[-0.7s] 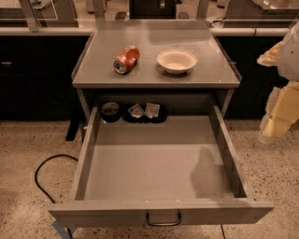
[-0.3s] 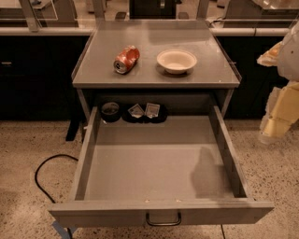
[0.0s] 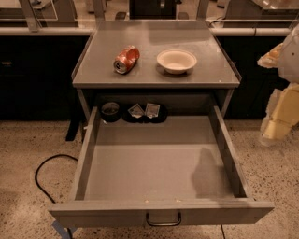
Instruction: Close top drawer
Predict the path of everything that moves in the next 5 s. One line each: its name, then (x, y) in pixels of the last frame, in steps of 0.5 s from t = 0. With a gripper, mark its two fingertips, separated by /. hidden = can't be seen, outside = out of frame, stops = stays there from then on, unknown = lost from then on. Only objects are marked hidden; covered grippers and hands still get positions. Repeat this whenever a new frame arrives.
robot gripper with yellow fingers: (259, 63)/(267, 142) (268, 90)/(274, 176) (265, 122)/(274, 213) (259, 148)/(271, 237) (259, 158)/(273, 237) (243, 195)/(260, 237) (223, 222)/(243, 237) (199, 225)/(219, 237) (183, 226)/(202, 237) (185, 225)/(204, 237) (189, 219)/(208, 237)

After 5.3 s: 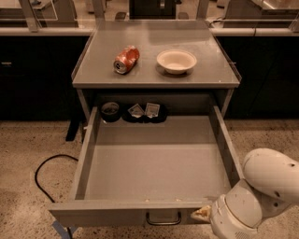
grey top drawer: (160, 161) (159, 148) (158, 144) (158, 140) (157, 130) (157, 123) (157, 120) (156, 117) (156, 110) (156, 109) (156, 106)
robot gripper with yellow fingers: (191, 215)/(211, 237) (185, 194)/(205, 237) (182, 186)/(202, 237) (183, 180)/(200, 232) (184, 163)/(198, 211) (185, 150)/(196, 194) (186, 143)/(195, 185) (185, 135)/(193, 175) (182, 121)/(189, 163) (184, 124)/(190, 165) (184, 121)/(189, 159)

